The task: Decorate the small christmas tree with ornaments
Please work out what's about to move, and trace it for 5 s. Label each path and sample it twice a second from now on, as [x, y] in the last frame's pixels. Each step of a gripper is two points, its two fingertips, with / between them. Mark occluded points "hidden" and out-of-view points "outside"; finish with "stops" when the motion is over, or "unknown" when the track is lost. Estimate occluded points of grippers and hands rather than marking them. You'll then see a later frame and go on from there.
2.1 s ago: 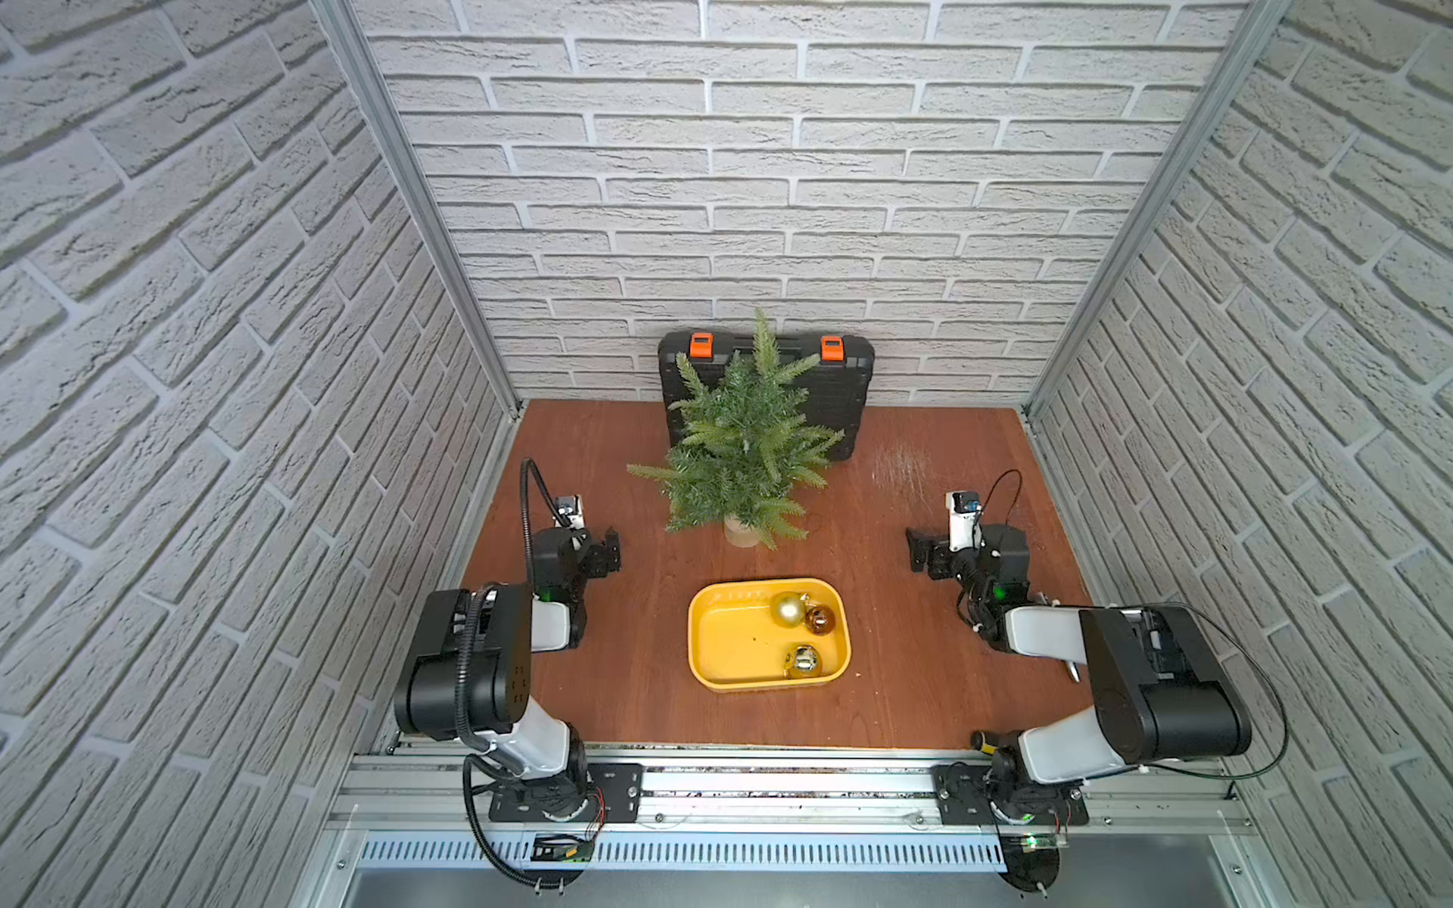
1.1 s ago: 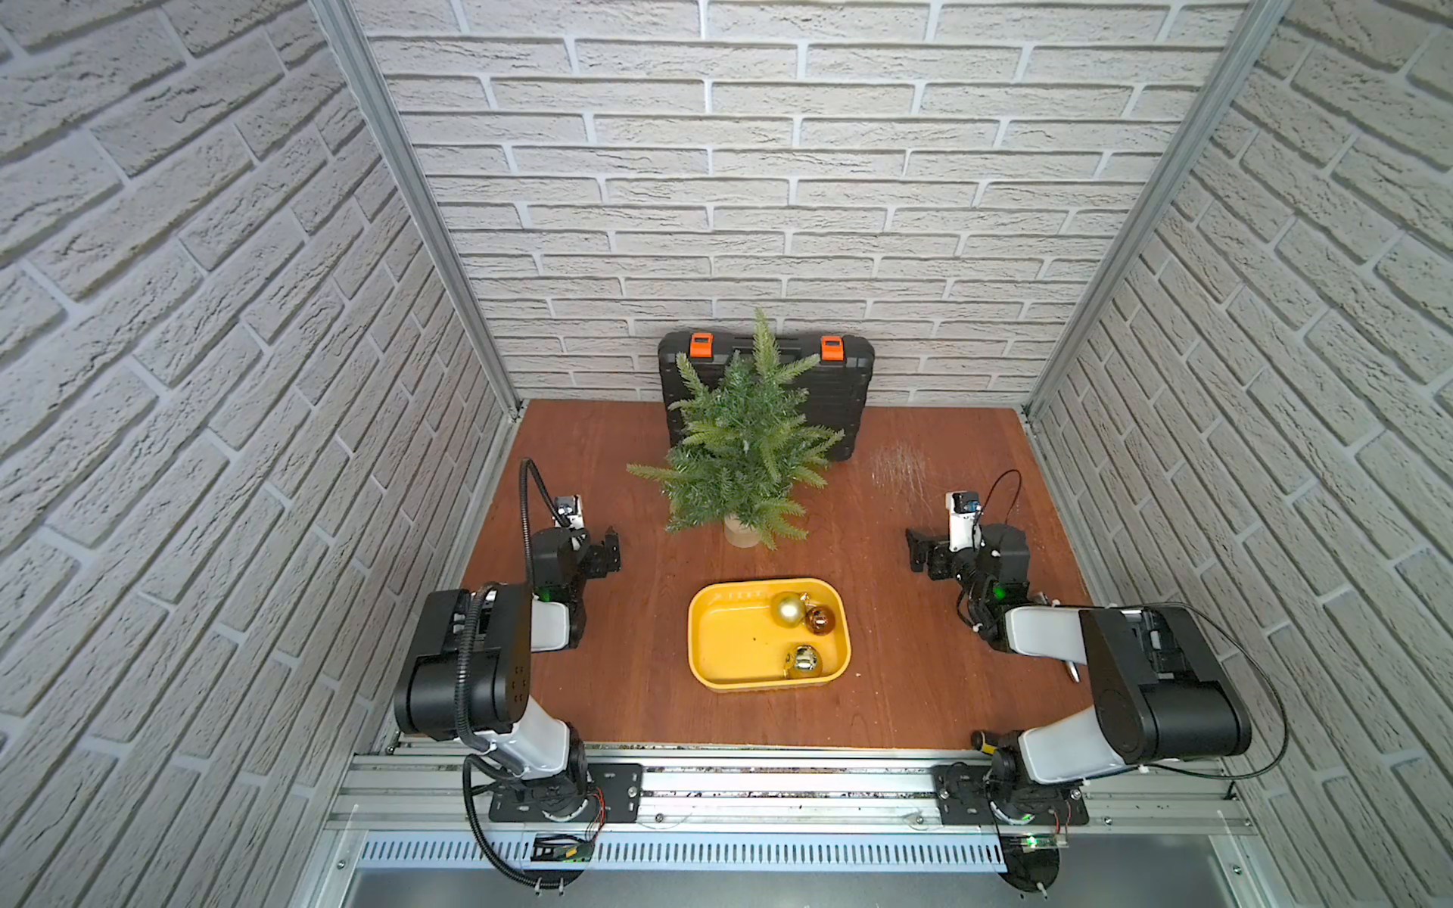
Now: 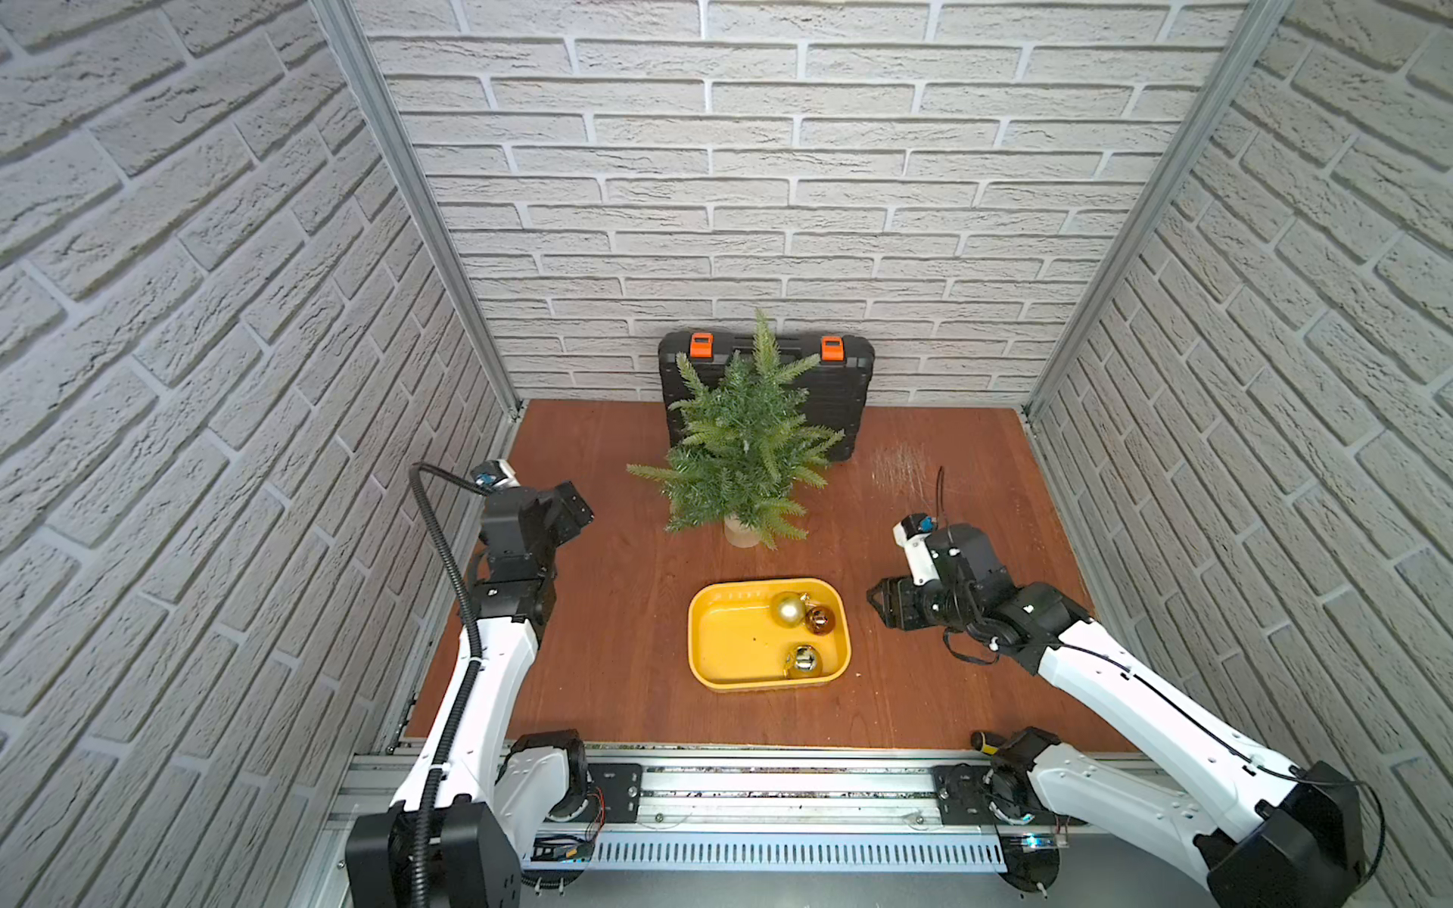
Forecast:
shiny silver-gold ball ornament: [801, 661] hidden hidden hidden hidden hidden hidden [815, 520] [846, 437] [863, 406] [866, 419]
robot's left gripper: [517, 517]/[569, 486] [516, 527]/[570, 499] [500, 541]/[556, 512] [503, 543]/[557, 512] [501, 546]/[554, 513] [503, 546]/[554, 513] [528, 533]/[580, 508] [587, 464]/[645, 465] [578, 473]/[639, 480] [575, 472]/[636, 479] [560, 472]/[622, 475]
robot's right gripper: [868, 597]/[901, 592] [810, 652]/[850, 639] [788, 665]/[828, 658] [768, 659]/[799, 653] [743, 639]/[772, 631] [737, 638]/[766, 630] [755, 595]/[786, 587] [797, 527]/[830, 521] [821, 437]/[856, 433] [852, 403]/[887, 403] [850, 421]/[882, 423]

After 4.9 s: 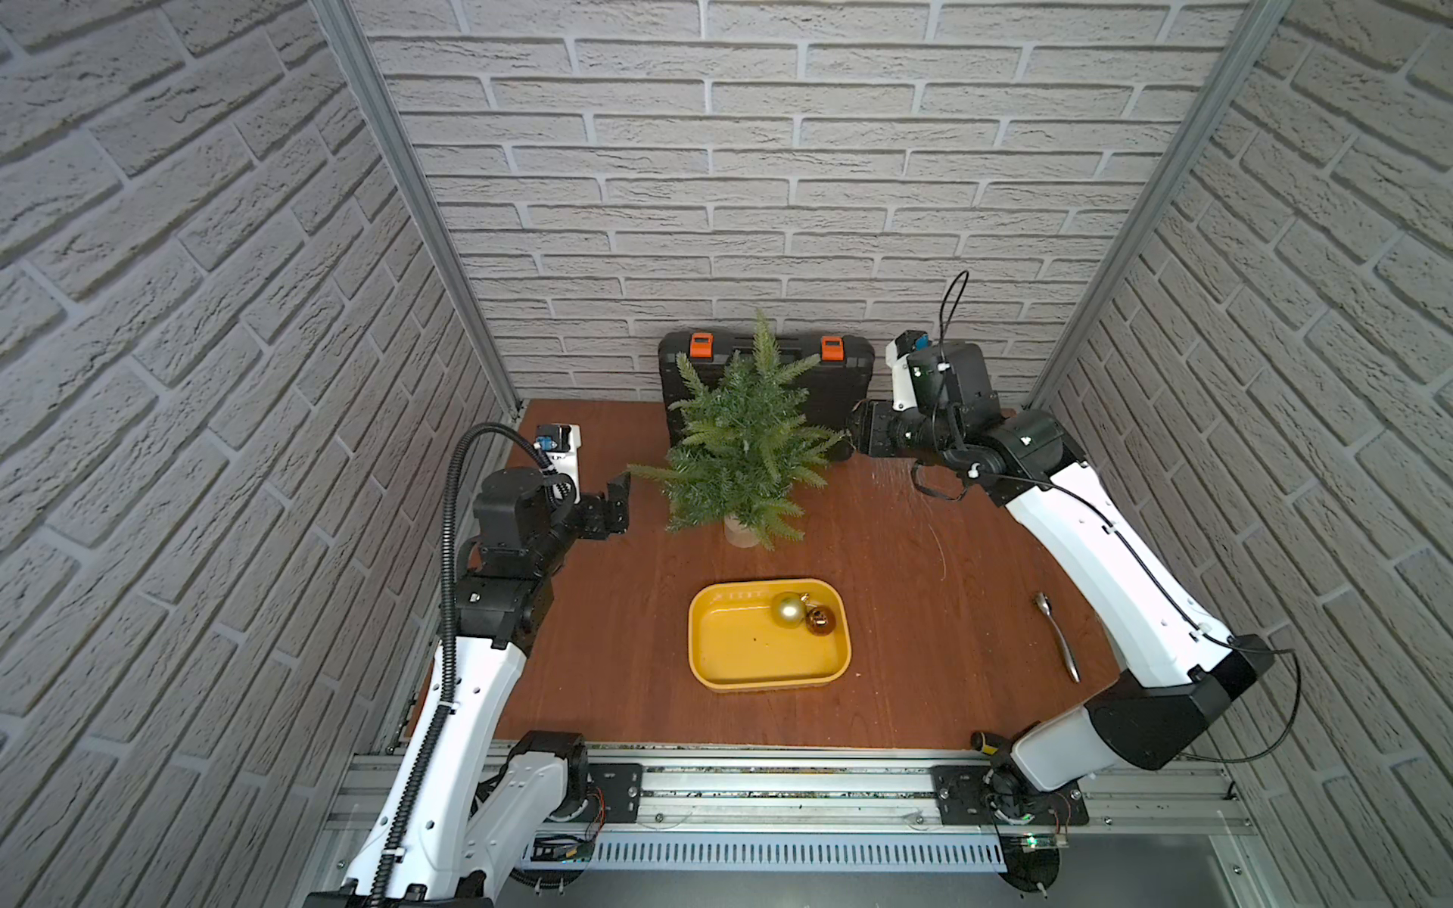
shiny silver-gold ball ornament: [865, 418] [868, 417] [869, 410] [864, 409] [859, 411] [844, 438] [836, 459] [826, 477] stops
robot's right gripper: [853, 419]/[885, 420] [850, 421]/[881, 423] [849, 410]/[880, 413] [846, 411]/[876, 414] [842, 412]/[872, 415] [853, 419]/[883, 423] [851, 443]/[886, 449] [874, 450]/[910, 455] [833, 574]/[870, 566] [804, 628]/[836, 612] [802, 631]/[831, 612]

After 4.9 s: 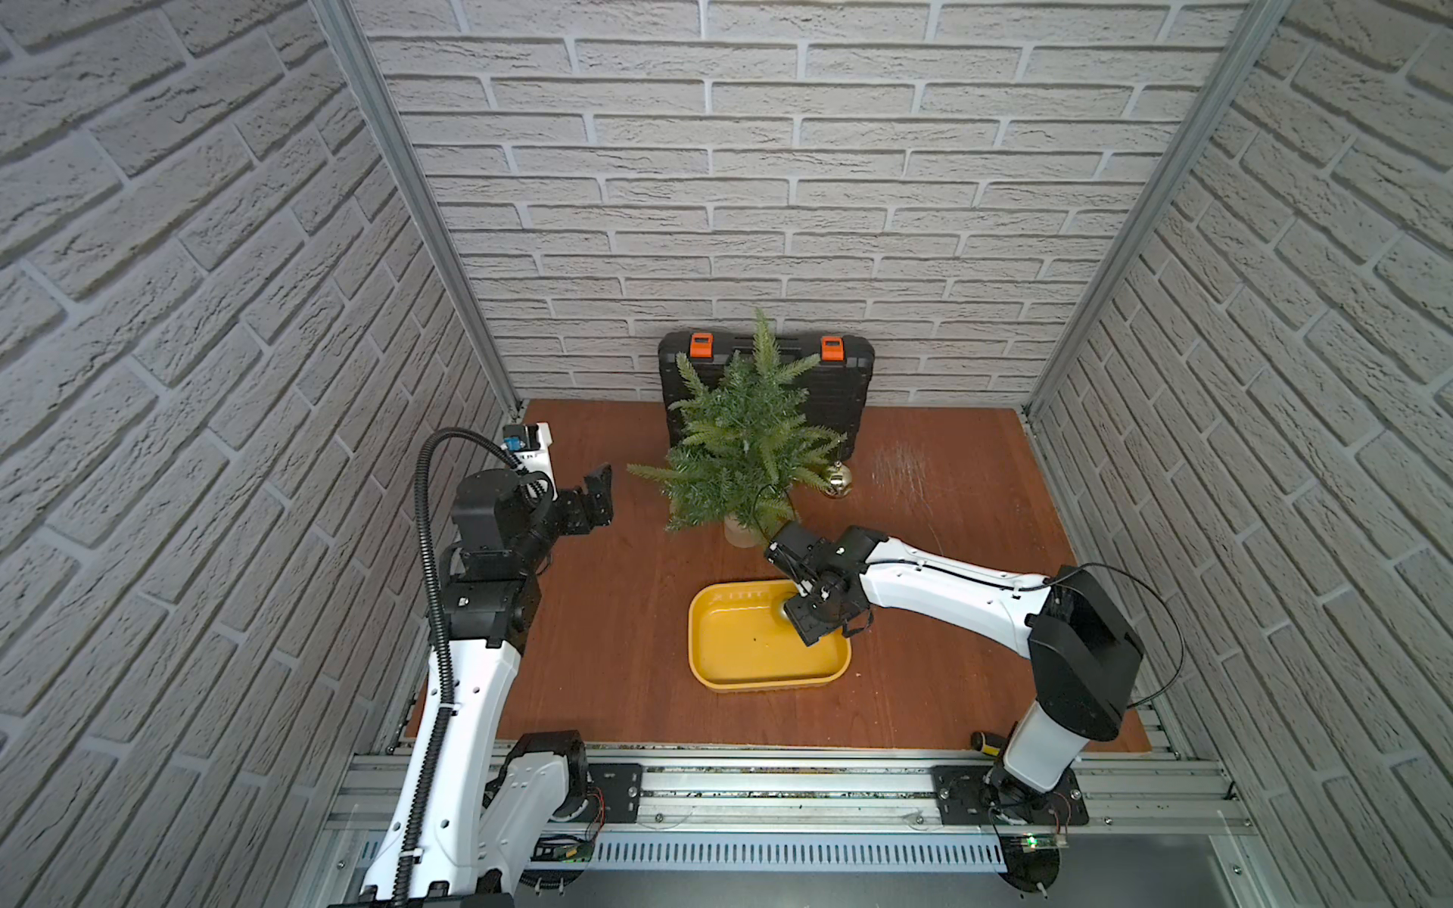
matte gold ball ornament: [788, 608] [772, 608] [742, 611] stops
robot's right gripper: [803, 629]/[833, 610] [792, 639]/[821, 620] [793, 637]/[818, 623] [789, 648]/[812, 631] [809, 631]/[836, 615] [786, 625]/[822, 621] [781, 609]/[816, 609] [776, 606]/[808, 609] [773, 606]/[802, 611] [779, 604]/[804, 608] [809, 588]/[837, 588]

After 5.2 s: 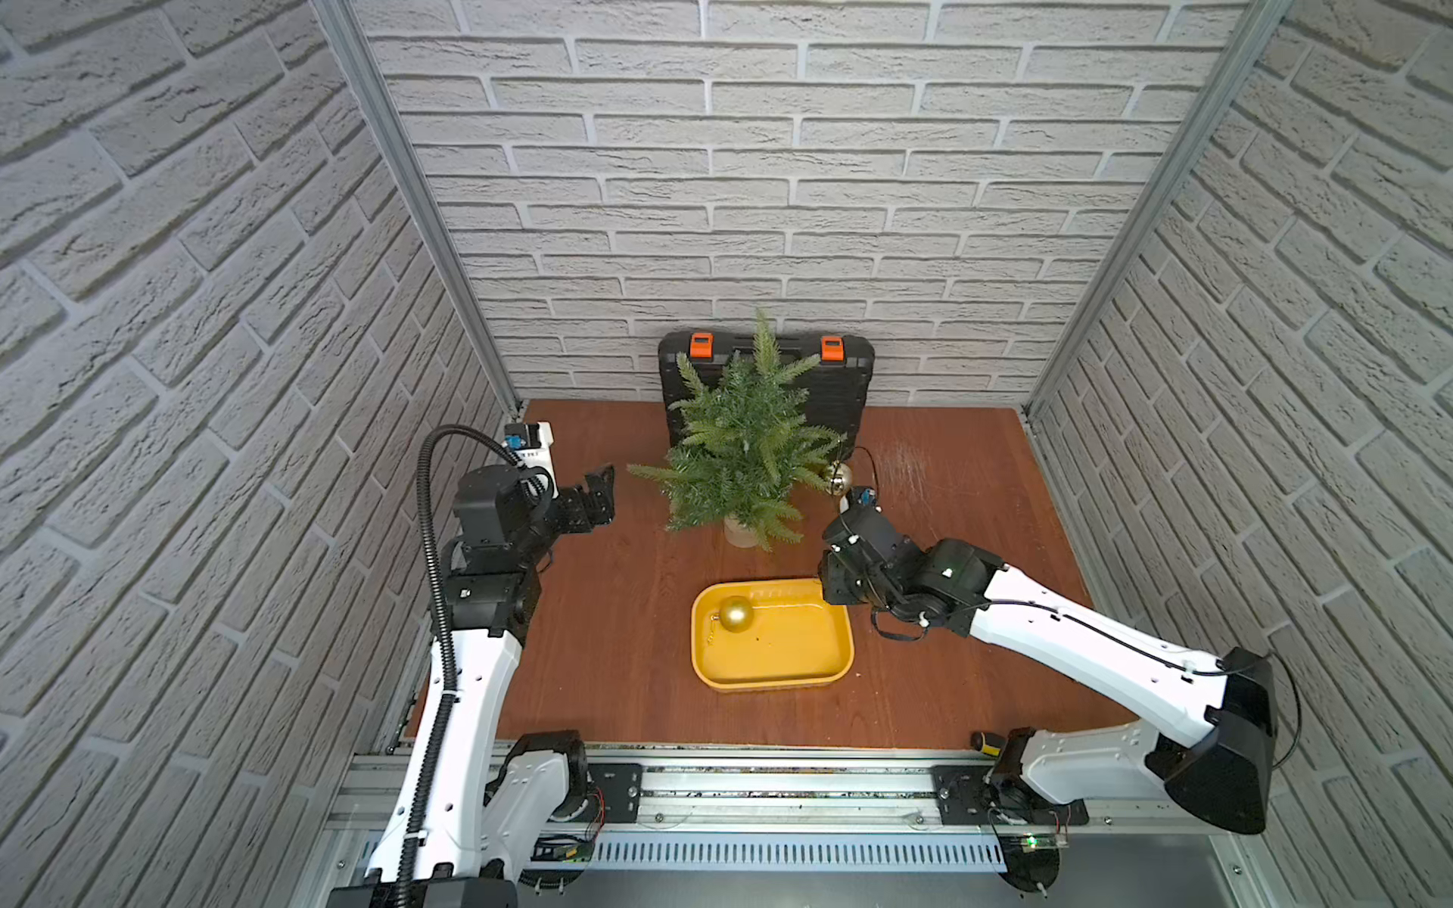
copper ball ornament: hidden hidden [841, 428] [826, 406] [815, 407] [813, 412] [815, 415] [823, 417] [821, 420] [828, 411] [822, 399]
robot's right gripper: [822, 568]/[850, 568] [840, 489]/[871, 487] [817, 424]/[849, 421] [804, 402]/[835, 399] [793, 406]/[823, 402] [792, 413]/[822, 408] [792, 418]/[822, 412] [802, 417]/[833, 412] [802, 423]/[832, 417] [809, 411]/[840, 405] [803, 398]/[834, 392]

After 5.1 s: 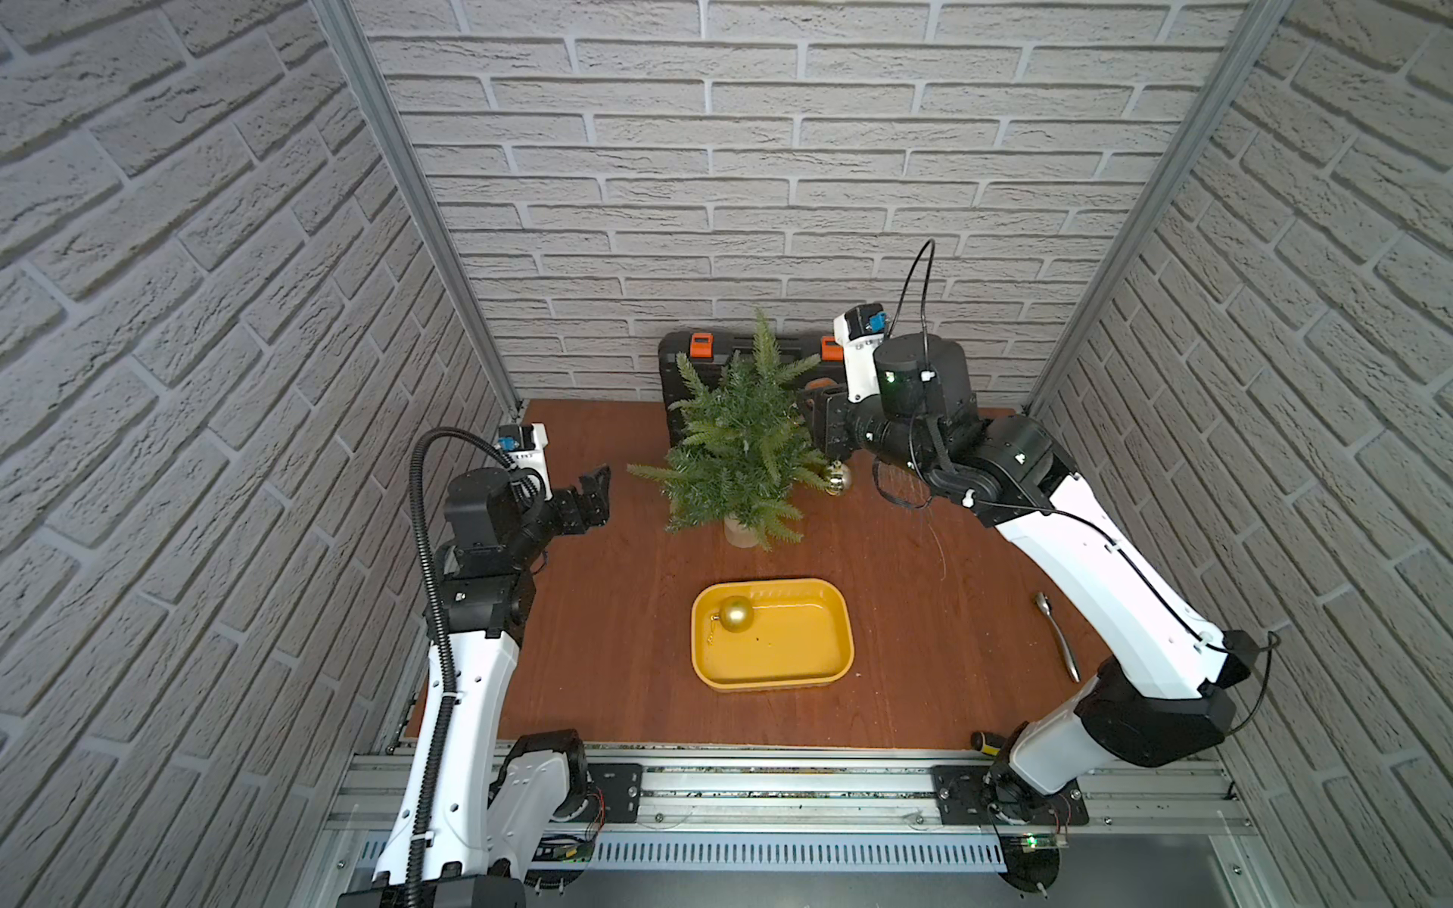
copper ball ornament: [822, 397] [810, 395] [809, 398] [813, 405] [818, 415] [820, 421] [820, 421] [810, 436] [799, 464] stops
robot's left gripper: [549, 474]/[607, 470] [549, 474]/[607, 470] [549, 474]/[607, 470] [550, 474]/[608, 471] [550, 474]/[608, 471] [550, 474]/[608, 471] [550, 474]/[608, 471] [550, 474]/[608, 471] [550, 474]/[607, 470] [565, 481]/[620, 477] [650, 563]/[702, 581]
robot's right gripper: [800, 397]/[831, 392] [790, 388]/[821, 382] [787, 407]/[817, 400] [795, 406]/[825, 399] [794, 418]/[825, 410] [801, 427]/[832, 419] [795, 425]/[825, 417] [793, 434]/[824, 425] [811, 458]/[844, 448] [797, 592]/[823, 579] [826, 597]/[854, 591]

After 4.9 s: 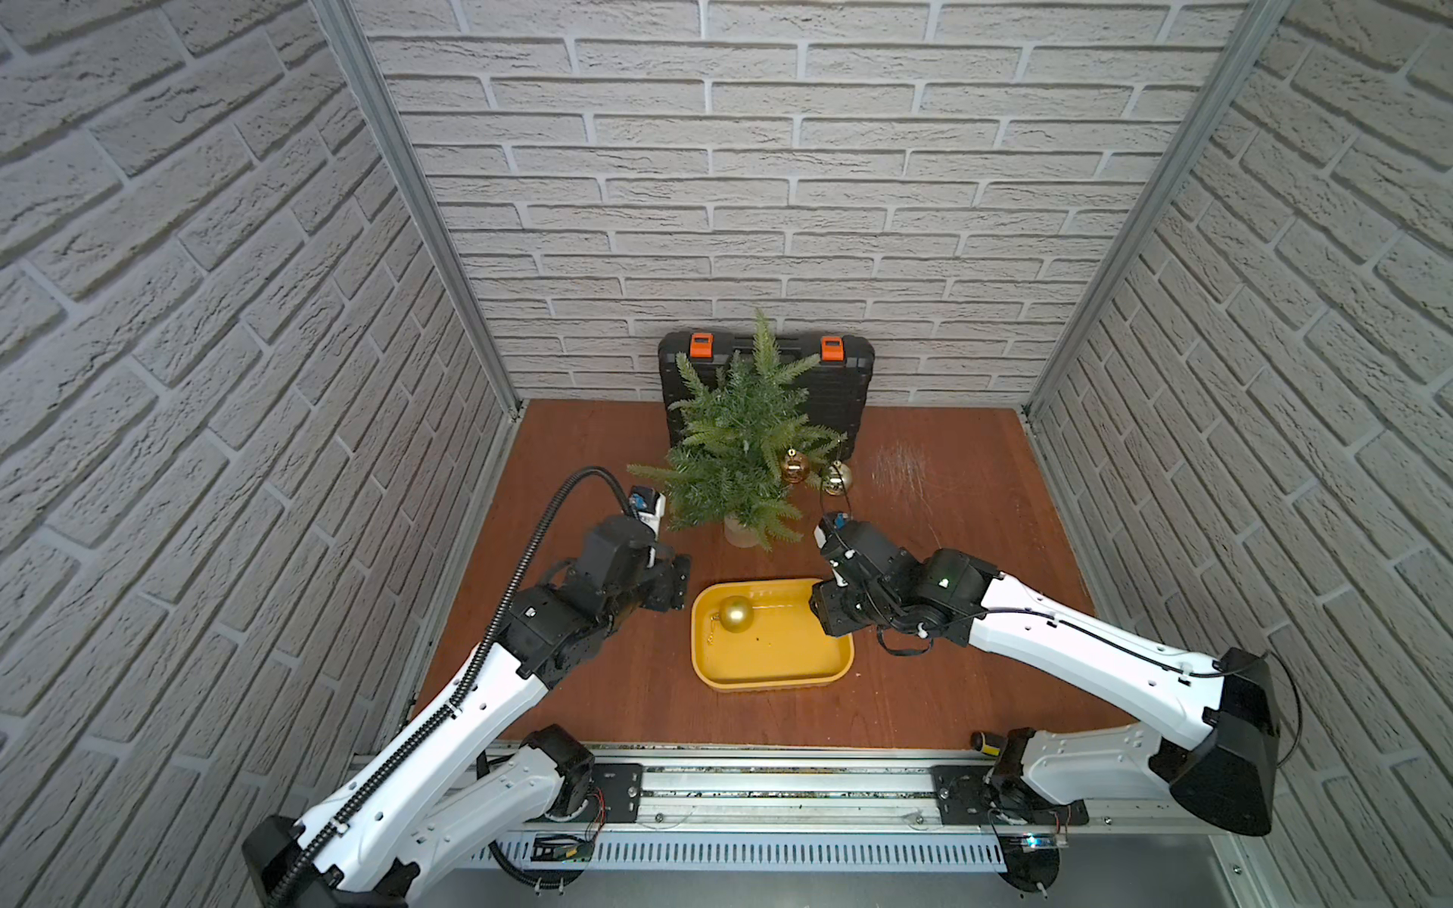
matte gold ball ornament: [736, 613] hidden hidden hidden hidden hidden hidden [731, 537] [706, 444] [710, 413] [706, 405]
robot's left gripper: [635, 549]/[688, 559] [726, 576]/[755, 627] [744, 592]/[759, 643] [726, 601]/[739, 644] [730, 602]/[744, 643] [733, 615]/[746, 650] [747, 589]/[767, 624] [724, 526]/[752, 555] [706, 436]/[727, 455] [716, 404]/[724, 420] [713, 400]/[720, 417]
robot's right gripper: [813, 604]/[840, 596] [866, 573]/[893, 570] [876, 569]/[903, 567] [874, 555]/[899, 553] [873, 558]/[898, 556] [874, 558]/[898, 556] [880, 558]/[903, 556] [878, 553]/[901, 551] [812, 477]/[830, 464] [735, 443]/[743, 424] [730, 438]/[732, 431]

